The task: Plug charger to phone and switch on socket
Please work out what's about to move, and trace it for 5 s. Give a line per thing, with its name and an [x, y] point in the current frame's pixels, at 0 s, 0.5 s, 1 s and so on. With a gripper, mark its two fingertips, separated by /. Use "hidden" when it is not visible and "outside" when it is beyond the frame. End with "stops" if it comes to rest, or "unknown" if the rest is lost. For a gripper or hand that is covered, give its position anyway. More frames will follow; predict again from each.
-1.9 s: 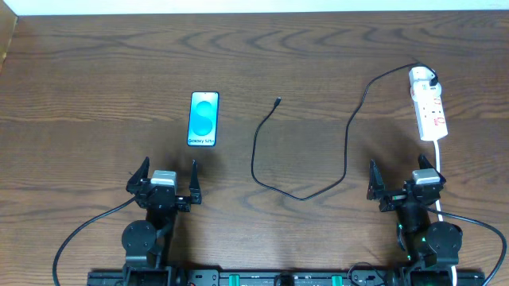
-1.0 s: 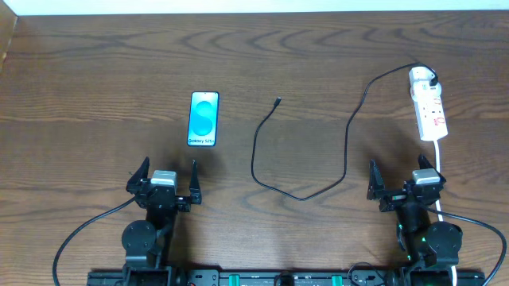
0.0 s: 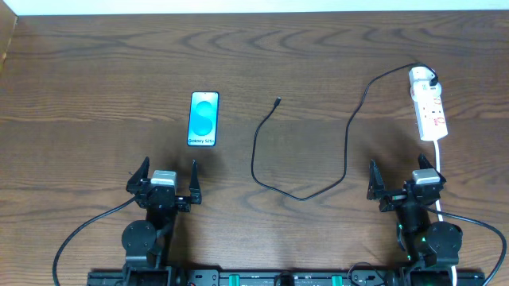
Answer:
left gripper: [148, 156]/[195, 160] [148, 156]/[195, 160] [148, 156]/[195, 160] [148, 156]/[195, 160] [148, 156]/[195, 160] [148, 156]/[195, 160] [147, 156]/[194, 160] [145, 158]/[192, 160] [147, 145]/[195, 149] [150, 115]/[201, 121] [159, 86]/[210, 92]

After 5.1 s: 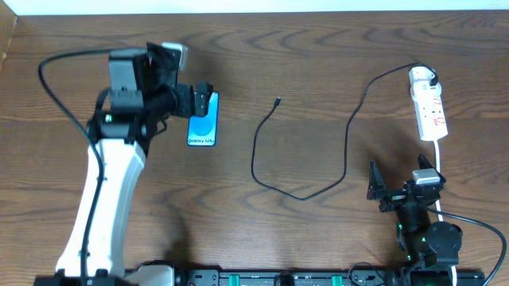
left gripper: [161, 80]/[212, 86] [167, 84]/[215, 89] [173, 87]/[219, 92] [169, 83]/[216, 87] [162, 76]/[208, 79] [167, 92]/[212, 94] [176, 102]/[219, 105] [177, 106]/[220, 108] [180, 109]/[223, 111] [184, 110]/[221, 112] [186, 110]/[218, 111]

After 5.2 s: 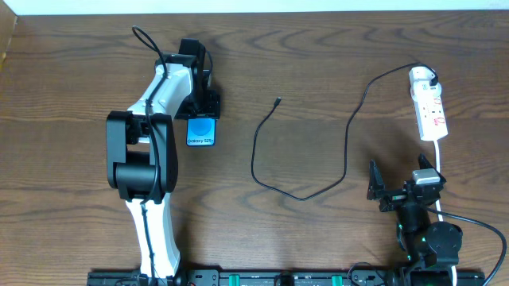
smartphone with blue screen: [202, 118] [203, 113] [213, 118] [226, 126] [235, 124] [244, 122] [253, 120] [259, 116] [261, 113] [264, 109] [263, 109]
left gripper: [186, 110]/[218, 111] [186, 104]/[219, 104] [196, 112]/[228, 107] [208, 122]/[239, 112] [221, 126]/[247, 108] [233, 129]/[254, 105] [244, 128]/[261, 99] [251, 126]/[264, 95] [255, 125]/[265, 92] stops

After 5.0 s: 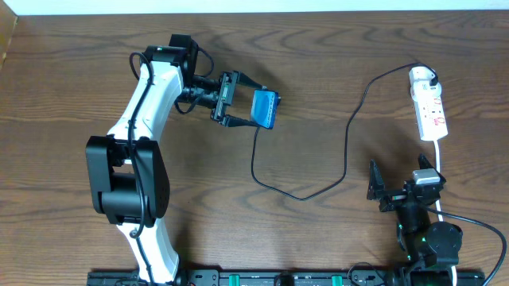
smartphone with blue screen: [263, 109] [243, 118] [224, 126] [222, 125] [221, 124] [222, 123] [225, 120] [230, 117] [241, 116] [250, 115] [257, 115]
left gripper: [258, 124]/[266, 88] [234, 132]/[251, 100] [207, 133]/[227, 107] [206, 133]/[226, 107] [205, 132]/[225, 106] [206, 131]/[226, 105] [210, 130]/[229, 102] [215, 129]/[233, 100] [227, 128]/[244, 99] [236, 128]/[252, 98] [242, 128]/[258, 97]
right gripper: [372, 160]/[421, 154] [372, 160]/[421, 154] [372, 160]/[421, 154] [370, 160]/[417, 153] [367, 160]/[413, 151] [357, 151]/[394, 142] [336, 129]/[351, 121] [314, 112]/[311, 105] [284, 111]/[281, 104] [270, 115]/[267, 109] [262, 120]/[259, 115]

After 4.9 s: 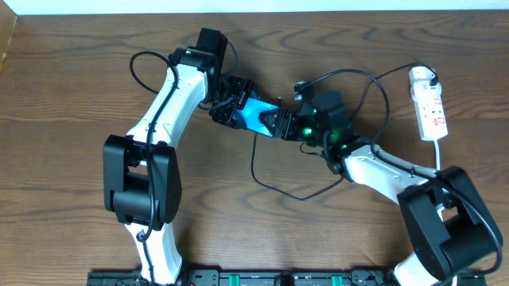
smartphone with blue screen: [256, 115] [259, 116] [259, 118] [267, 114] [282, 92] [287, 74] [285, 68] stops
left gripper: [242, 128]/[258, 97] [244, 129]/[261, 98] [247, 128]/[262, 98] [251, 123]/[263, 93] [259, 109]/[268, 79] [266, 94]/[273, 65] [267, 78]/[273, 51] [265, 69]/[273, 45] [263, 65]/[275, 43] [261, 61]/[277, 36] [261, 58]/[276, 41]
right gripper: [262, 120]/[259, 115] [261, 120]/[259, 116] [261, 119]/[260, 116] [271, 113]/[269, 109] [291, 94]/[288, 89] [298, 79]/[296, 73] [298, 75]/[295, 68] [296, 73]/[293, 67] [294, 72]/[292, 66] [292, 70]/[290, 64] [291, 76]/[290, 62]

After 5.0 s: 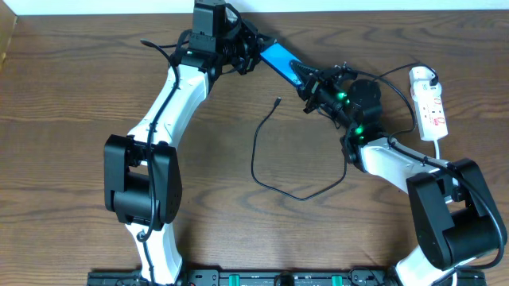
smartphone with blue screen: [283, 64] [285, 67] [249, 61] [214, 61] [207, 61] [207, 62] [207, 62] [207, 62] [207, 62] [208, 62] [215, 57]
left gripper: [261, 58]/[276, 41] [264, 59]/[279, 42] [224, 53]/[242, 35] [189, 50]/[211, 32] [181, 49]/[204, 32] [181, 49]/[204, 32] [181, 49]/[204, 32] [181, 49]/[204, 32] [181, 49]/[205, 32] [182, 49]/[206, 31] [188, 43]/[213, 26]
right gripper: [291, 76]/[290, 62] [276, 83]/[282, 61] [295, 88]/[290, 63] [290, 117]/[289, 109] [286, 101]/[283, 95] [270, 104]/[265, 97] [269, 116]/[259, 110] [266, 112]/[261, 108] [267, 103]/[263, 99] [276, 83]/[272, 78] [253, 105]/[251, 100]

